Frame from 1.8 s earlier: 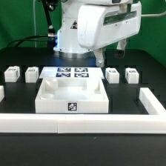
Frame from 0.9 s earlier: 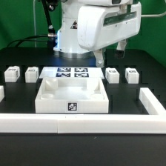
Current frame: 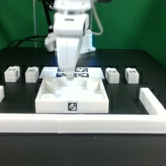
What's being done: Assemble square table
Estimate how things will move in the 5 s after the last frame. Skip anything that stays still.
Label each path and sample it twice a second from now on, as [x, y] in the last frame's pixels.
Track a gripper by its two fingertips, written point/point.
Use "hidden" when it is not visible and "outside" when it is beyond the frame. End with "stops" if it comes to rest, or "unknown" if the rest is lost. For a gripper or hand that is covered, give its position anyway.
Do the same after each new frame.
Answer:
white square tabletop: [72, 94] [72, 94] [74, 96] [74, 97] [84, 98] [99, 100] [109, 101] [113, 102] stops
gripper: [71, 78]/[74, 68] [71, 90]/[70, 79] [71, 88]/[70, 82] [70, 86]/[70, 84] [70, 86]/[70, 85] [91, 90]/[91, 89] [108, 92]/[108, 91] [108, 93]/[108, 91] [109, 99]/[106, 87] [109, 99]/[106, 87] [117, 78]/[120, 69]

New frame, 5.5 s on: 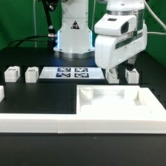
white table leg with tags: [132, 75] [132, 75] [132, 75] [132, 75] [132, 75] [132, 75] [132, 75] [134, 75] [136, 75] [136, 67] [137, 53]
gripper: [117, 78]/[130, 71] [123, 71]/[143, 67] [134, 68]/[156, 66] [129, 68]/[150, 68] [127, 68]/[148, 68] [122, 71]/[142, 72] [126, 72]/[146, 73] [127, 72]/[146, 73] [132, 73]/[141, 73] [131, 64]/[140, 64] [132, 54]/[141, 54]

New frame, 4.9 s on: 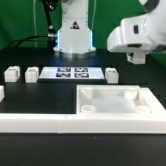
white table leg with tags: [136, 56] [140, 44] [142, 49] [141, 51] [139, 49] [149, 70] [148, 78] [148, 87] [147, 93] [145, 93] [144, 93]
gripper: [131, 53]/[140, 53] [134, 40]/[144, 39] [134, 36]/[145, 36] [133, 46]/[145, 44] [128, 45]/[141, 45] [138, 66]/[150, 65] [140, 78]/[152, 76] [137, 84]/[149, 83] [138, 90]/[149, 88] [133, 91]/[153, 88] [130, 91]/[156, 88]

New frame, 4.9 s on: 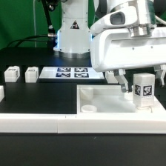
white table leg with tags: [144, 93] [144, 93] [144, 93] [144, 93] [144, 93] [144, 93] [144, 93] [145, 93] [147, 94] [149, 94] [145, 94]
gripper: [130, 91]/[155, 88] [129, 89]/[156, 85] [131, 84]/[158, 79] [135, 85]/[161, 79] [135, 87]/[162, 81] [132, 85]/[161, 79] [139, 83]/[154, 82] [138, 85]/[154, 85] [140, 82]/[151, 87] [144, 81]/[150, 86] [142, 78]/outside

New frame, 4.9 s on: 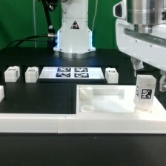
gripper: [142, 78]/[163, 88] [137, 81]/outside [128, 88]/[162, 87] [134, 90]/[164, 86] [140, 89]/[155, 89] [137, 89]/[152, 91] [137, 89]/[147, 93] [139, 88]/[142, 93] [140, 85]/[163, 92] [132, 88]/[164, 91] [134, 90]/[163, 90]

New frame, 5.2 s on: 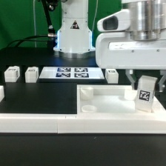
gripper: [139, 89]/[159, 90] [140, 89]/[154, 91] [145, 89]/[152, 93] [148, 89]/[150, 94] [142, 88]/[161, 95] [130, 89]/[161, 92] [135, 91]/[161, 93] [140, 91]/[153, 94] [143, 90]/[149, 96] [146, 90]/[149, 96] [136, 87]/[160, 97]

